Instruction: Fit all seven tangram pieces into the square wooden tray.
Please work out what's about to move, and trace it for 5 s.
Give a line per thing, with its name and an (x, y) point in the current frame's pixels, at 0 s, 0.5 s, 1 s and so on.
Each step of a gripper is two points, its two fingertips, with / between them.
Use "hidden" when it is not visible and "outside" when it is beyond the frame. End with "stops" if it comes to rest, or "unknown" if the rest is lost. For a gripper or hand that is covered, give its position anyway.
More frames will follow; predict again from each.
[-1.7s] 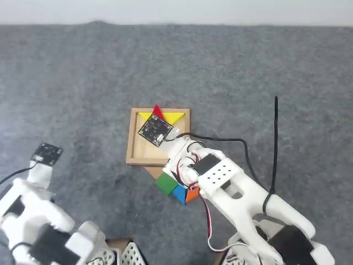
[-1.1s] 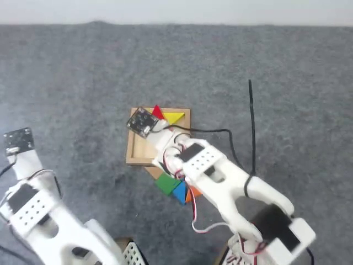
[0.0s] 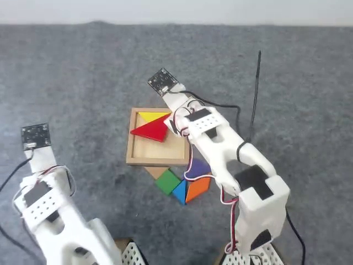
red large triangle: (153, 129) (151, 130) (148, 132) (145, 134) (142, 137) (143, 138) (147, 139) (150, 140) (147, 138) (143, 134) (143, 134)
left gripper: (58, 185)/(53, 186) (58, 185)/(52, 186) (57, 186)/(51, 187) (55, 187)/(50, 189) (54, 189)/(49, 191) (54, 189)/(48, 192) (54, 189)/(48, 192) (54, 189)/(49, 191) (56, 186)/(51, 188) (57, 186)/(51, 188) (61, 181)/(56, 182)
right gripper: (173, 126)/(180, 119) (167, 125)/(175, 118) (159, 127)/(167, 120) (150, 134)/(156, 127) (140, 141)/(146, 134) (145, 145)/(150, 138) (159, 147)/(165, 141) (169, 150)/(174, 144) (155, 152)/(160, 145) (157, 147)/(162, 141) (174, 150)/(179, 144)

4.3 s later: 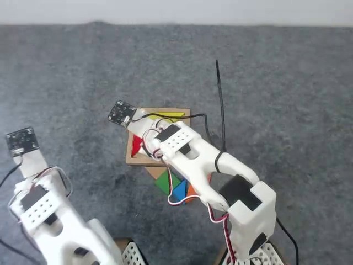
orange parallelogram: (198, 188) (198, 188) hidden hidden hidden hidden hidden (207, 195) stops
blue small triangle: (181, 191) (181, 191) hidden hidden hidden hidden hidden (194, 212) stops
left gripper: (56, 186)/(51, 188) (58, 185)/(52, 187) (66, 174)/(60, 176) (74, 164)/(68, 165) (82, 153)/(76, 154) (81, 153)/(75, 154) (80, 153)/(74, 154) (81, 154)/(75, 155) (82, 156)/(77, 157) stops
right gripper: (145, 150)/(150, 143) (174, 144)/(179, 137) (173, 160)/(179, 153) (173, 176)/(178, 168) (172, 192)/(178, 183) (168, 191)/(173, 182) (173, 193)/(177, 183) (188, 195)/(193, 183) (194, 183)/(199, 168) (193, 183)/(194, 165) (191, 184)/(190, 166)

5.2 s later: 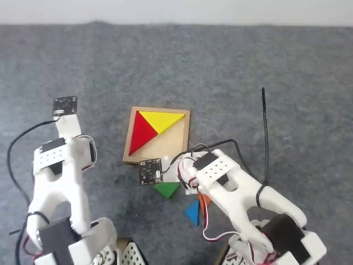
purple medium triangle: hidden hidden (191, 172) (193, 154) (176, 142) (172, 151) (172, 149) (172, 149) hidden hidden hidden
left gripper: (83, 157)/(77, 158) (83, 157)/(77, 158) (83, 157)/(77, 158) (83, 157)/(77, 158) (83, 157)/(77, 158) (83, 157)/(77, 158) (83, 157)/(77, 158) (83, 157)/(77, 158) (84, 158)/(78, 159) (88, 162)/(82, 163) (92, 167)/(87, 167)
right gripper: (190, 185)/(189, 166) (189, 183)/(188, 167) (191, 180)/(190, 166) (192, 161)/(196, 149) (172, 146)/(185, 142) (166, 145)/(179, 147) (165, 144)/(179, 145) (162, 147)/(175, 145) (153, 153)/(165, 148) (161, 148)/(172, 144) (169, 143)/(179, 140)

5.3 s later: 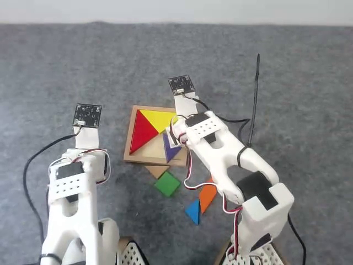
red large triangle: (142, 132) (142, 132) (142, 132) (142, 132) (145, 134) (145, 134) (145, 134) (145, 134) (139, 138) (154, 136) (159, 136)
purple medium triangle: (172, 147) (173, 148) (174, 149) (173, 150) (175, 157) (175, 157) (175, 157) (175, 157) (171, 158) (189, 152) (194, 151)
square wooden tray: (158, 136) (158, 136) (158, 136) (158, 136) (161, 139) (161, 139) (161, 139) (161, 139) (156, 141) (171, 137) (176, 137)
yellow large triangle: (161, 119) (162, 119) (162, 120) (162, 120) (166, 123) (166, 123) (166, 123) (166, 123) (159, 124) (170, 121) (174, 120)
left gripper: (95, 169)/(89, 169) (94, 169)/(89, 169) (94, 169)/(88, 169) (94, 169)/(88, 169) (94, 169)/(88, 169) (94, 169)/(88, 169) (105, 158)/(100, 158) (108, 158)/(102, 157) (107, 163)/(101, 163) stops
right gripper: (174, 140)/(183, 137) (169, 142)/(178, 139) (164, 144)/(173, 141) (165, 142)/(174, 139) (169, 148)/(178, 144) (187, 143)/(195, 140) (187, 151)/(194, 148) (180, 140)/(188, 138) (178, 130)/(186, 128) (192, 122)/(200, 119) (206, 131)/(213, 128)

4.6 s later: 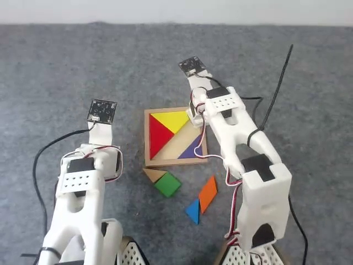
left gripper: (108, 165)/(102, 165) (108, 166)/(102, 166) (108, 167)/(103, 167) (108, 167)/(103, 167) (108, 167)/(103, 167) (107, 168)/(102, 168) (105, 172)/(99, 170) stops
right gripper: (196, 121)/(203, 118) (208, 134)/(216, 131) (215, 156)/(223, 152) (204, 190)/(214, 184) (199, 191)/(214, 184) (197, 190)/(213, 182) (204, 183)/(216, 178) (202, 187)/(212, 183) (197, 196)/(207, 192) (206, 191)/(216, 188) (214, 186)/(224, 183)

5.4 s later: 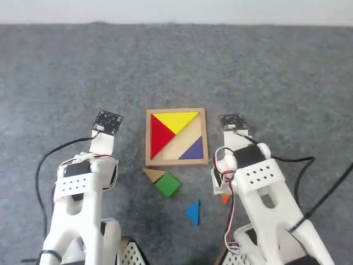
orange parallelogram: (227, 185) (228, 186) (229, 186) (229, 186) (236, 176) (241, 162) (241, 153) (241, 152) (240, 150) (237, 150) (231, 152)
left gripper: (104, 173)/(98, 172) (103, 175)/(98, 174) (103, 177)/(97, 176) (103, 179)/(97, 178) (103, 180)/(97, 178) (95, 179)/(89, 178) (82, 173)/(77, 173) (80, 175)/(75, 174) (81, 185)/(76, 183) (82, 196)/(76, 193) (82, 202)/(76, 199)
right gripper: (220, 182)/(231, 180) (220, 178)/(231, 178) (221, 174)/(231, 177) (221, 171)/(232, 175) (228, 161)/(239, 165) (233, 148)/(244, 151) (234, 140)/(245, 143) (234, 139)/(244, 141) (233, 137)/(244, 140) (230, 138)/(240, 141) (224, 140)/(234, 142)

